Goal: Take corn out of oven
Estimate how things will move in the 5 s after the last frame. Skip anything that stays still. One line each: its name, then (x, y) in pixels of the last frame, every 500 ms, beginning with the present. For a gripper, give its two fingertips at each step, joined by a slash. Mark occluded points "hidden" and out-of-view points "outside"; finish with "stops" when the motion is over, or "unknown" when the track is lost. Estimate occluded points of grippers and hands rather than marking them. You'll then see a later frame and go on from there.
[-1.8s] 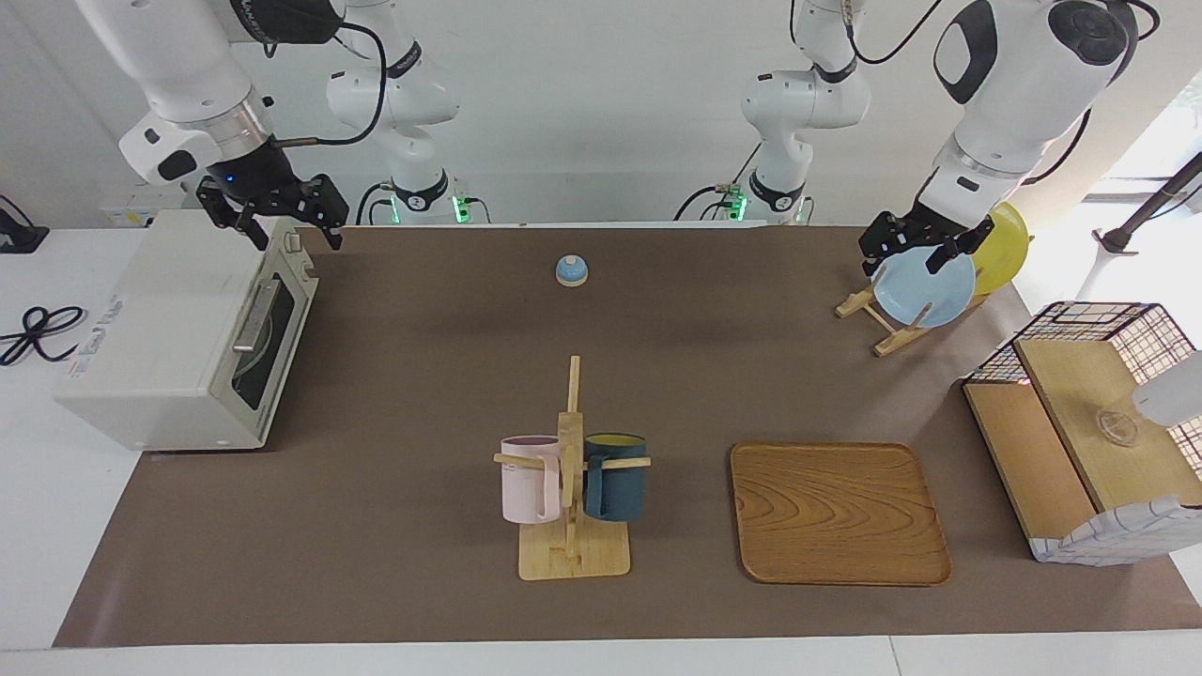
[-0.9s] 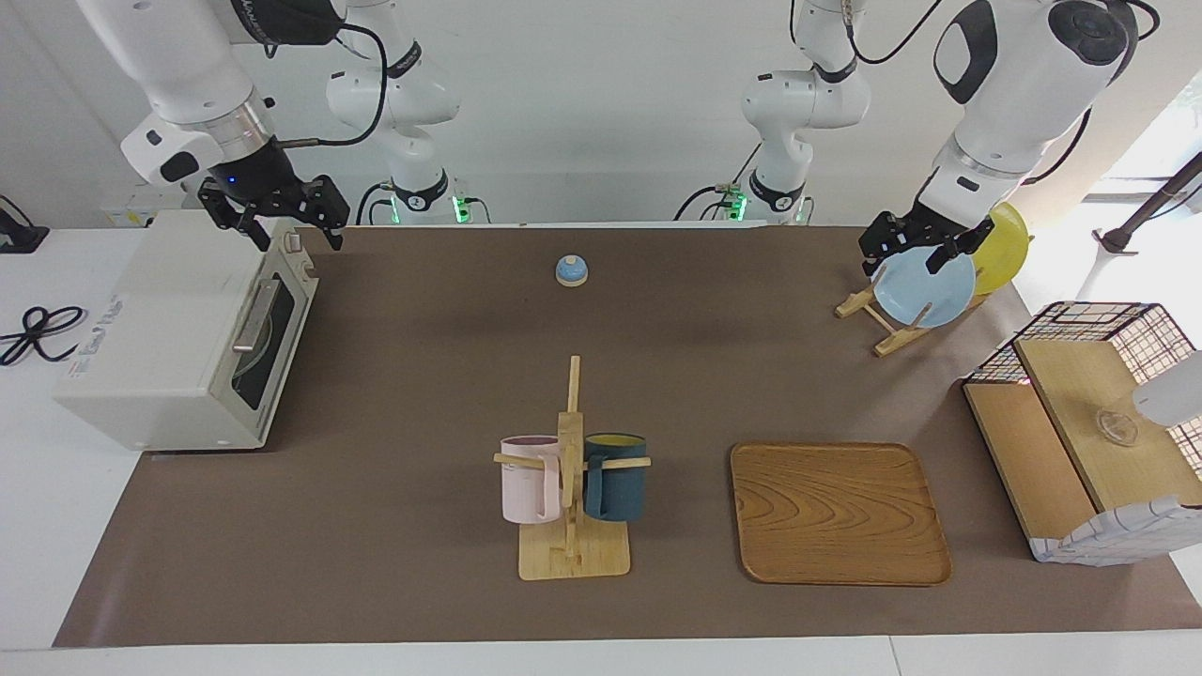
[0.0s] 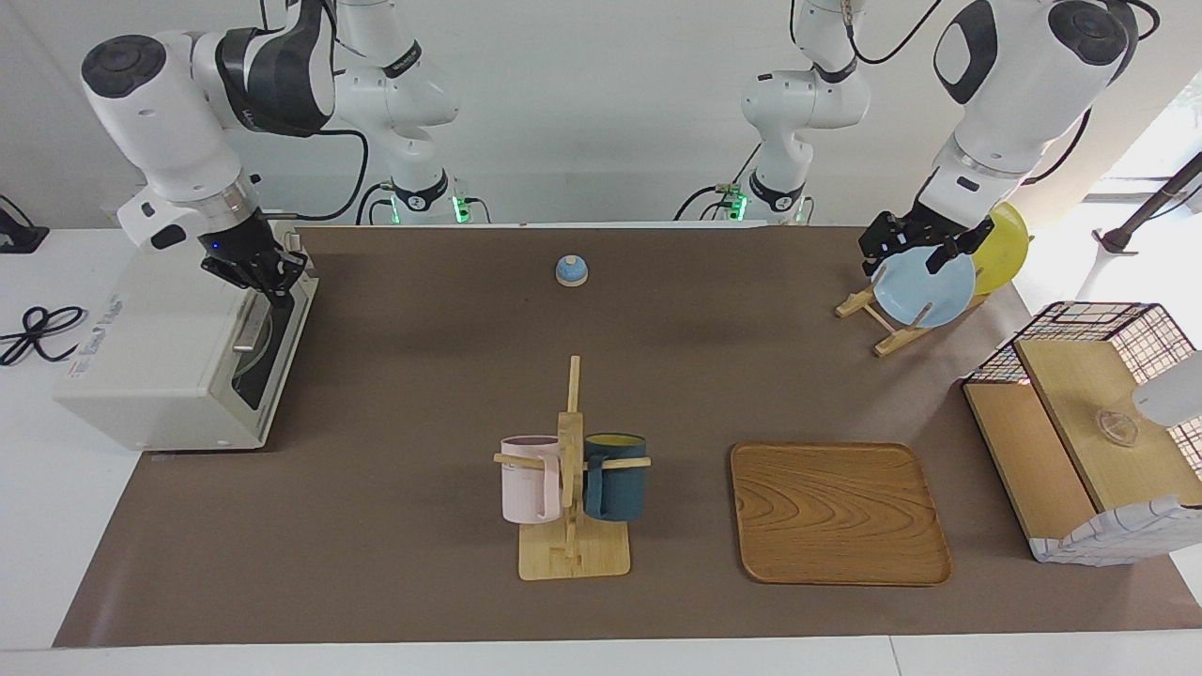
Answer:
oven door with glass window: (269, 344) (269, 344) (269, 344) (269, 344) (271, 344) (281, 344) (297, 346) (315, 354) (329, 366) stops
pale green plate: hidden hidden hidden hidden hidden (233, 340) (236, 340) (245, 341) (263, 343) (273, 345) (276, 346)
yellow corn cob: hidden hidden hidden hidden hidden (235, 334) (238, 334) (245, 335) (270, 337) (280, 340) (280, 343)
robot's right gripper: (278, 303)/(279, 303) (259, 310)/(259, 310) (261, 310)/(262, 311) (258, 309)/(258, 309) (263, 310)/(263, 310) (298, 323)/(298, 323) (322, 334)/(322, 334) (351, 355)/(351, 355) (373, 373)/(374, 373) (377, 369)/(377, 369) (332, 342)/(363, 343)

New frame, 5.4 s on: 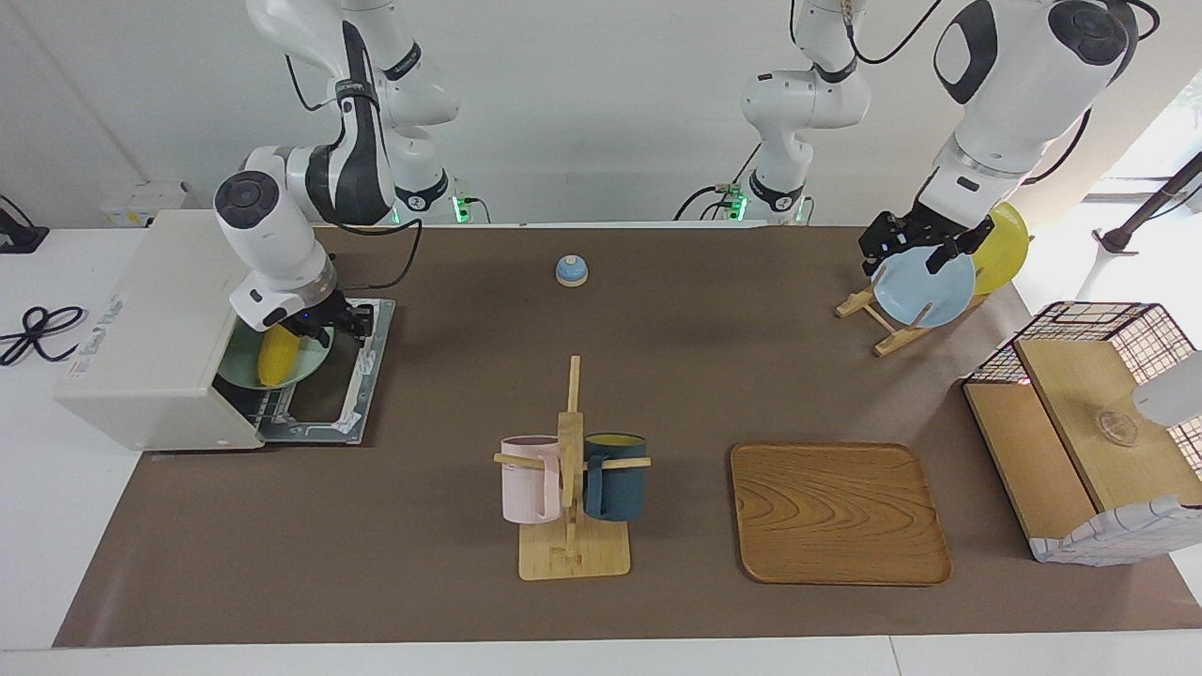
pale green plate: (278, 346) (279, 346) (302, 347) (364, 347) (500, 354) (556, 363) (563, 369) stops
yellow corn cob: (280, 344) (281, 344) (303, 344) (359, 344) (495, 349) (551, 358) (558, 364) stops
robot's left gripper: (872, 271)/(931, 268) (872, 271)/(931, 268) (872, 271)/(931, 268) (872, 271)/(931, 268) (872, 271)/(931, 268) (872, 271)/(931, 268) (872, 271)/(931, 268) (872, 271)/(931, 268) (846, 269)/(906, 269) (734, 271)/(793, 275) (624, 298)/(678, 304)
robot's right gripper: (327, 343)/(360, 344) (323, 344)/(342, 344) (361, 337)/(363, 337) (439, 330)/(441, 330) (557, 343)/(559, 343) (609, 365)/(610, 365) (611, 366)/(630, 369) (527, 365)/(548, 368) (451, 384)/(454, 384) (412, 384)/(413, 384) (394, 383)/(394, 383)

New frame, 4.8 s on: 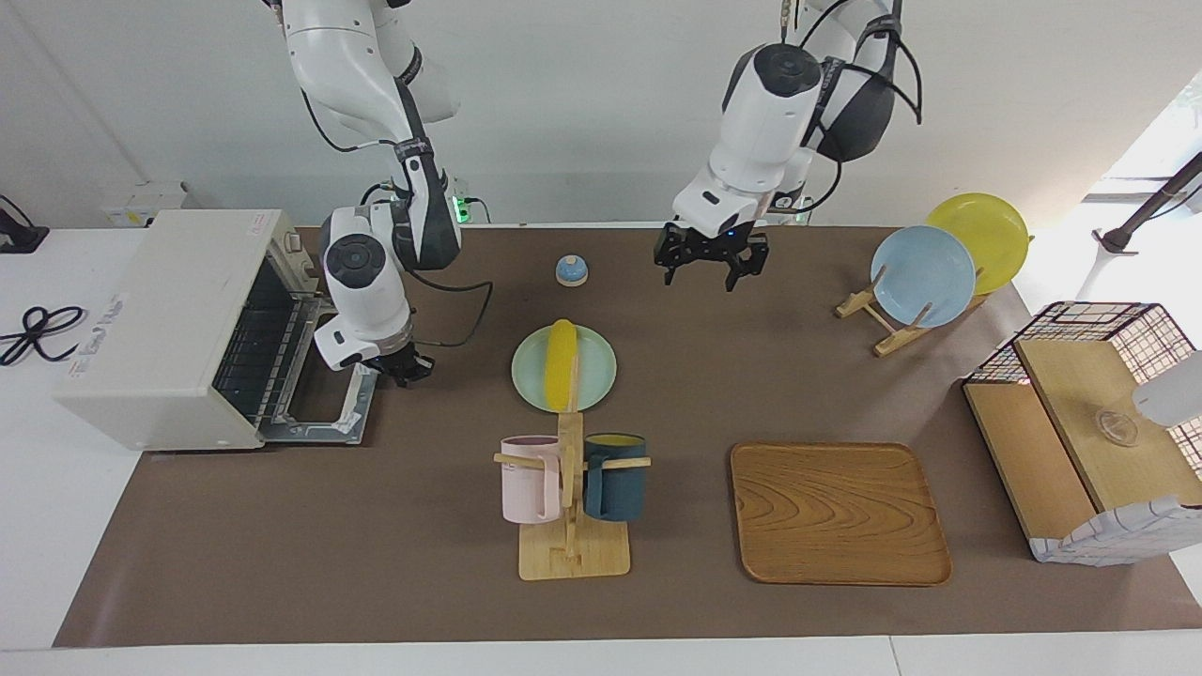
oven door with glass window: (332, 370) (332, 370) (331, 366) (299, 350) (272, 344) stops
yellow corn cob: (562, 364) (562, 364) (562, 366) (562, 367) (565, 371) (574, 377) (664, 402) (791, 448) (839, 498) (839, 525) (839, 528)
robot's left gripper: (667, 284)/(724, 289) (573, 320)/(625, 327) (536, 349)/(585, 355) (532, 354)/(580, 360) (536, 354)/(580, 360) (550, 364)/(578, 367) (628, 371)/(659, 371) (780, 425)/(811, 422) (825, 492)/(855, 487) (819, 513)/(849, 510) (813, 513)/(856, 507)
robot's right gripper: (401, 384)/(402, 384) (385, 383)/(386, 383) (377, 374)/(378, 374) (332, 338)/(333, 338) (259, 316)/(260, 316) (260, 298)/(261, 298) (286, 280)/(306, 279) (284, 274)/(349, 268) (282, 265)/(349, 257) stops

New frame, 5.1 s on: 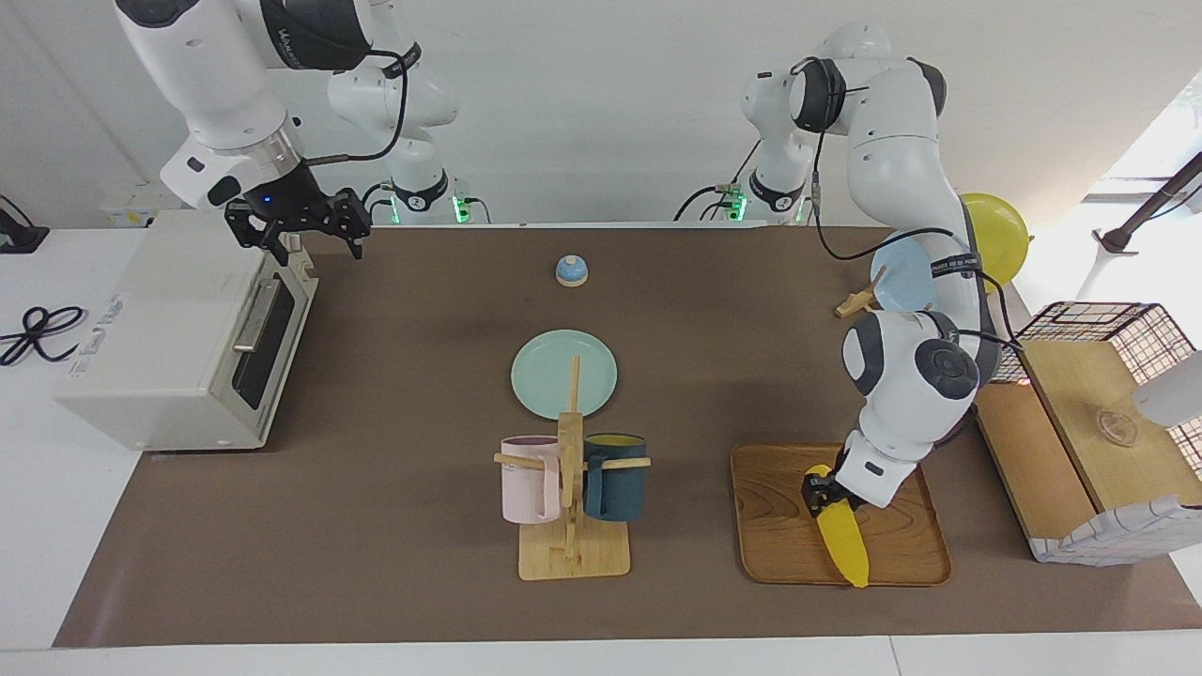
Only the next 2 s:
robot's left gripper: (813, 511)/(862, 505) (849, 453)/(905, 446) (880, 353)/(939, 346) (872, 273)/(928, 267) (872, 266)/(929, 262)

